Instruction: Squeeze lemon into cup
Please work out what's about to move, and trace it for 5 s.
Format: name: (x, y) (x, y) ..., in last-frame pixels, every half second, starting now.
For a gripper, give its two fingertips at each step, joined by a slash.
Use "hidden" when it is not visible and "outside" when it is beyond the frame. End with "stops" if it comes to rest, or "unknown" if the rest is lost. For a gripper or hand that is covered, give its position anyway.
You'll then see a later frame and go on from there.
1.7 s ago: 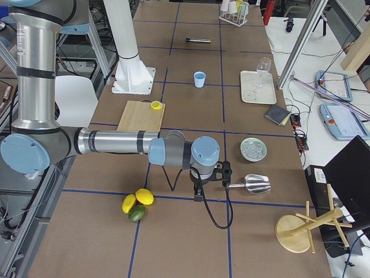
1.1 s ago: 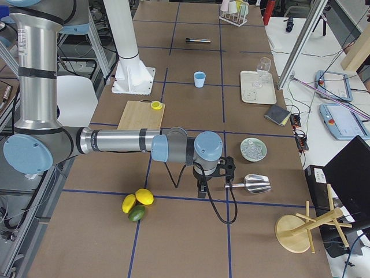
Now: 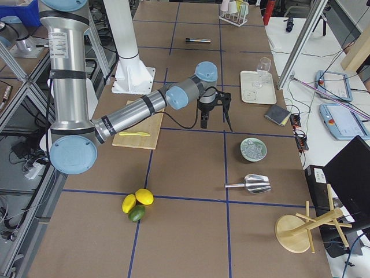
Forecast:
robot's left gripper: outside/(219, 2) (220, 6)/(219, 10) (218, 15)/(217, 18) (216, 22)/(215, 26) stops
robot's right gripper: (207, 113)/(205, 128) (191, 100)/(188, 113) (174, 96)/(171, 108) (162, 96)/(159, 108) (157, 99)/(154, 109) (156, 100)/(153, 110) (157, 100)/(154, 110) (157, 101)/(154, 112) stops

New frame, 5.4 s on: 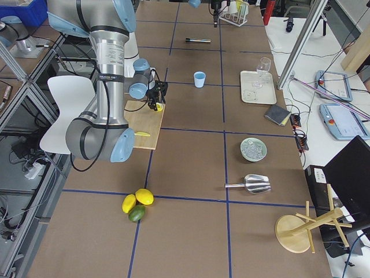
yellow lemon slice: (159, 106) (159, 105) (159, 104) (165, 99) (176, 88) (189, 75) (198, 68) (199, 72) (199, 76) hidden hidden
robot's left gripper: (216, 24)/(215, 28) (216, 24)/(215, 28) (216, 24)/(215, 28) (216, 24)/(215, 28) (216, 24)/(215, 28) (216, 24)/(216, 28) (216, 24)/(216, 28) (216, 24)/(216, 28) (216, 24)/(215, 28) (216, 25)/(215, 29) (211, 32)/(210, 37)
robot's right gripper: (158, 104)/(156, 111) (158, 104)/(156, 110) (158, 101)/(156, 108) (164, 96)/(162, 103) (175, 84)/(172, 91) (189, 69)/(187, 75) (200, 65)/(198, 70) (202, 68)/(201, 74) (202, 68)/(200, 75) (203, 65)/(199, 75) (207, 70)/(204, 79)

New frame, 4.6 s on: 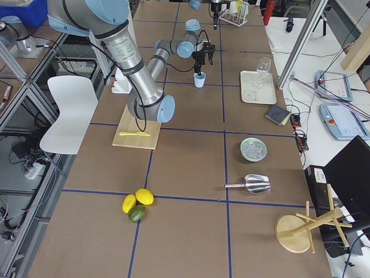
steel muddler with black tip: (198, 41) (198, 41) (198, 41) (198, 41) (198, 41) (198, 41) (201, 37) (204, 34) (207, 30) (217, 25) (227, 20)
robot's left gripper: (216, 26)/(215, 30) (211, 33)/(210, 37) (207, 35)/(206, 40) (204, 38)/(202, 44) (203, 39)/(202, 44) (203, 38)/(202, 44) (203, 40)/(202, 43) (202, 39)/(202, 41) (212, 30)/(212, 32) (229, 21)/(228, 23) (237, 15)/(236, 17)
robot's right gripper: (203, 66)/(199, 75) (207, 70)/(205, 80) (217, 78)/(216, 89) (221, 86)/(222, 98) (222, 87)/(222, 99) (222, 87)/(222, 99) (222, 87)/(222, 99) (223, 87)/(223, 99) (223, 94)/(223, 107) (219, 115)/(220, 129) (214, 135)/(216, 152)

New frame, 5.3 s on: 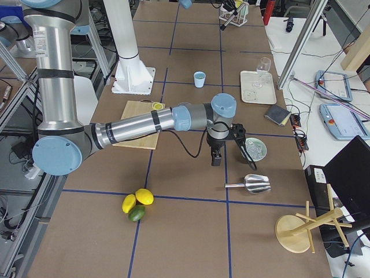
steel muddler with black tip: (232, 17) (227, 20) (222, 22) (214, 28) (201, 39) (201, 44) (201, 49) (201, 53) (201, 56) (202, 59) (202, 62)
robot's left gripper: (238, 12)/(237, 14) (235, 10)/(233, 11) (229, 14)/(227, 14) (219, 21)/(217, 21) (205, 33)/(203, 35) (202, 41)/(201, 43) (203, 45)/(202, 47) (204, 48)/(203, 50) (204, 50)/(203, 52) (205, 54)/(203, 57) (205, 56)/(203, 58)
robot's right gripper: (211, 148)/(213, 165) (206, 173)/(208, 194) (210, 171)/(212, 192) (211, 170)/(212, 191) (210, 170)/(211, 191) (210, 170)/(211, 191) (210, 170)/(211, 191) (211, 169)/(212, 190) stops

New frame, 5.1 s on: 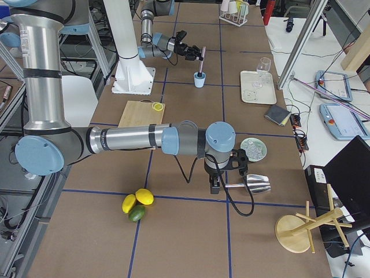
steel muddler with black tip: (202, 63) (201, 64) (201, 65) (201, 65) (201, 56) (206, 43) (210, 34) (205, 29) (200, 24) (196, 23) (193, 27)
robot's left gripper: (205, 56)/(203, 59) (205, 59)/(203, 61) (205, 62)/(203, 64) (204, 60)/(202, 62) (204, 50)/(202, 52) (209, 35)/(207, 37) (212, 27)/(210, 30) (209, 20)/(207, 23) (205, 18)/(202, 20) (197, 15)/(194, 17) (194, 26)/(191, 27)

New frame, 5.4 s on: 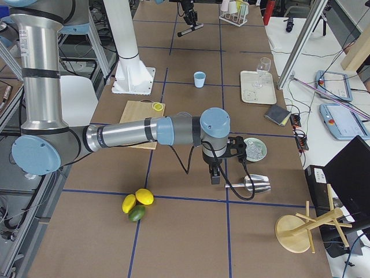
steel muddler with black tip: (190, 30) (193, 32) (197, 34) (200, 36) (202, 38) (203, 38) stops
robot's left gripper: (196, 30)/(194, 31) (203, 31)/(202, 32) (202, 33)/(201, 35) (205, 38)/(204, 40) (208, 38)/(207, 40) (208, 38)/(208, 40) (208, 38)/(208, 40) (208, 36)/(208, 42) (212, 30)/(211, 38) (219, 14)/(218, 22) outside/(217, 4)

